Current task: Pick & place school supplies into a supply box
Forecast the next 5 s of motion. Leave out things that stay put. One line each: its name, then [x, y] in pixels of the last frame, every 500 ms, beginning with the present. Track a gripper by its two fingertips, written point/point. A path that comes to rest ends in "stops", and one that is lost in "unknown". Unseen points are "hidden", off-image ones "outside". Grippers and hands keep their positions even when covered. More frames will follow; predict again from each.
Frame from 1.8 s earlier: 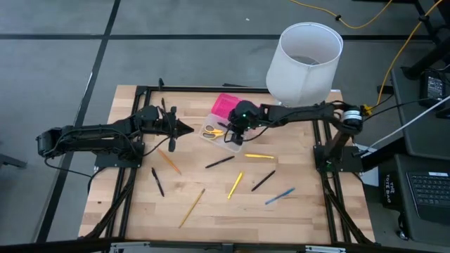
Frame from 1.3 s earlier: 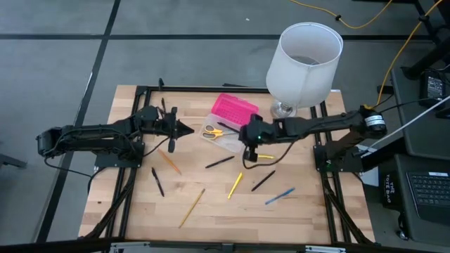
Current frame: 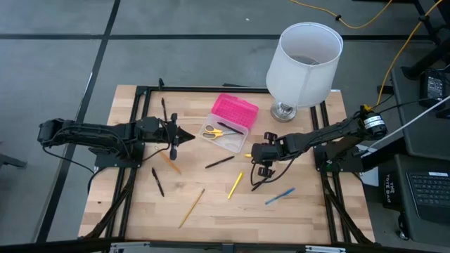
yellow pen: [259, 156] [259, 156] [259, 156] [259, 156] [259, 153] [258, 149] [253, 142] [243, 138] [236, 138] [231, 138] [225, 138]
robot's left gripper: [195, 137]/[195, 137] [195, 138]/[195, 138] [195, 138]/[195, 138] [195, 138]/[195, 138] [195, 138]/[195, 138] [195, 138]/[195, 138] [195, 137]/[195, 137] [195, 137]/[195, 137] [195, 137]/[195, 137] [194, 130]/[194, 130] [192, 124]/[192, 125]
robot's right gripper: [258, 159]/[259, 154] [260, 159]/[262, 152] [258, 158]/[260, 152] [258, 159]/[260, 153] [258, 158]/[259, 156] [257, 153]/[257, 151] [250, 142]/[250, 141] [239, 137]/[239, 136] [233, 136]/[233, 134] [230, 130]/[230, 129] [224, 133]/[225, 132]

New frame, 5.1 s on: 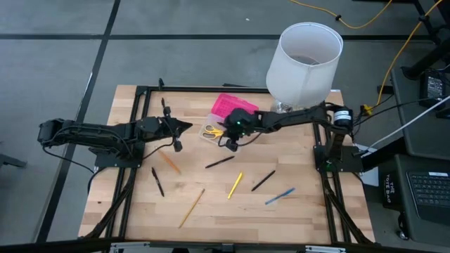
robot's left gripper: [192, 124]/[192, 125] [192, 125]/[192, 125] [191, 122]/[191, 122] [182, 112]/[183, 113] [170, 105]/[172, 106] [165, 107]/[167, 107] stops
robot's right gripper: [223, 135]/[224, 134] [224, 139]/[224, 137] [224, 136]/[225, 134] [223, 121]/[224, 120] [219, 115]/[219, 115] [217, 113]/[217, 113] [215, 112]/[215, 111] [211, 111]/[211, 110] stops

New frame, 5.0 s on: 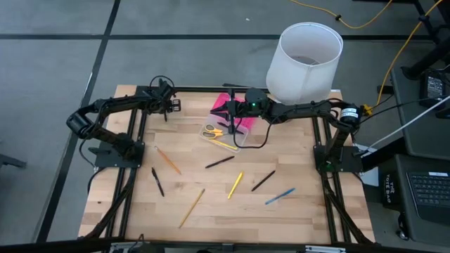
black pen: [165, 110] [165, 110] [165, 110] [166, 110] [173, 111] [190, 109] [204, 114] [206, 124] [209, 134] [217, 129] [225, 128]
robot's left gripper: [162, 108]/[168, 108] [162, 112]/[168, 112] [165, 113]/[166, 113] [164, 115]/[165, 115] [174, 111]/[175, 112] [189, 107]/[189, 107] [205, 114]/[205, 114] [208, 127]/[209, 128] [210, 134]/[210, 134] [215, 131]/[215, 132] [222, 127]/[222, 127]
robot's right gripper: [211, 112]/[211, 111] [211, 112]/[211, 111] [211, 116]/[211, 115] [211, 117]/[211, 116] [211, 117]/[211, 116] [219, 117]/[219, 116] [225, 123]/[225, 123] [239, 133]/[239, 133] [241, 138]/[242, 138] [242, 139]/[242, 138] [241, 146]/[241, 145]

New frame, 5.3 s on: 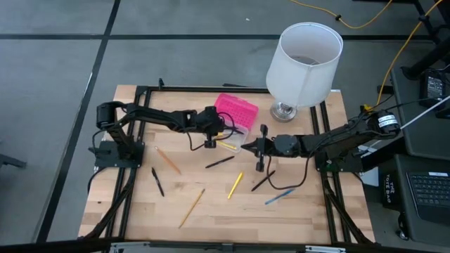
robot's left gripper: [222, 128]/[222, 129] [221, 126]/[221, 127] [221, 124]/[221, 128] [220, 131]/[220, 135] [202, 149]/[202, 150] [195, 171]/[195, 171] [192, 174]/[192, 174] [192, 174]/[192, 174] [192, 173]/[192, 174] [192, 174]/[192, 174] [191, 177]/[191, 177]
robot's right gripper: [241, 147]/[241, 147] [242, 148]/[242, 147] [242, 148]/[242, 147] [242, 149]/[242, 147] [242, 153]/[242, 151] [242, 152]/[242, 151] [242, 153]/[242, 151] [242, 158]/[242, 156] [251, 172]/[251, 171] [261, 184]/[261, 183] [263, 183]/[262, 178]

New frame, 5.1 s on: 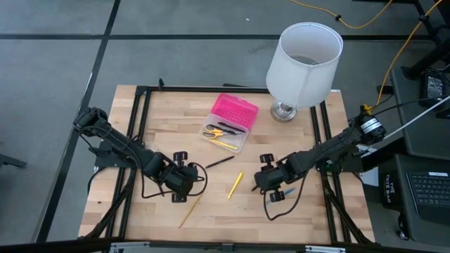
black pen: [263, 181] [263, 181] [263, 181] [263, 181] [263, 181] [264, 179] [262, 175] [259, 169] [254, 164] [251, 166] [246, 157]
robot's left gripper: [191, 179]/[191, 179] [194, 185]/[194, 185] [196, 185]/[196, 185] [196, 184]/[196, 184] [196, 184]/[196, 185] [196, 183]/[196, 184] [197, 183]/[197, 183] [198, 182]/[198, 182] [204, 180]/[204, 180] [204, 172]/[204, 172] [204, 171]/[204, 171]
robot's right gripper: [263, 184]/[262, 178] [265, 185]/[264, 179] [265, 182]/[263, 176] [266, 183]/[264, 177] [267, 185]/[265, 179] [267, 184]/[266, 183] [267, 183]/[267, 181] [258, 170]/[257, 169] [250, 166]/[250, 165] [245, 167]/[245, 166] [240, 156]/[240, 154]

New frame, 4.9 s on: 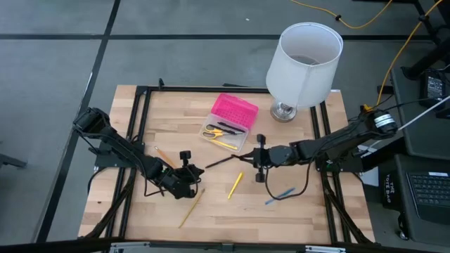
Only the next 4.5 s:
black pen: [247, 160] [241, 146] [231, 133] [224, 135] [223, 138] [223, 142] stops
robot's left gripper: [204, 171]/[204, 171] [204, 167]/[204, 167] [204, 167]/[204, 167] [204, 167]/[204, 167] [204, 167]/[204, 167] [204, 167]/[204, 167] [204, 171]/[204, 172] [204, 177]/[204, 177] [198, 178]/[198, 178] [188, 192]/[188, 192]
robot's right gripper: [240, 158]/[240, 157] [239, 144]/[239, 143] [232, 135]/[233, 134] [224, 134]/[225, 133] [225, 137]/[225, 136] [224, 138]/[225, 136] [227, 136]/[228, 133] [243, 143]/[243, 142] [246, 152]/[246, 151] [246, 152]/[247, 151]

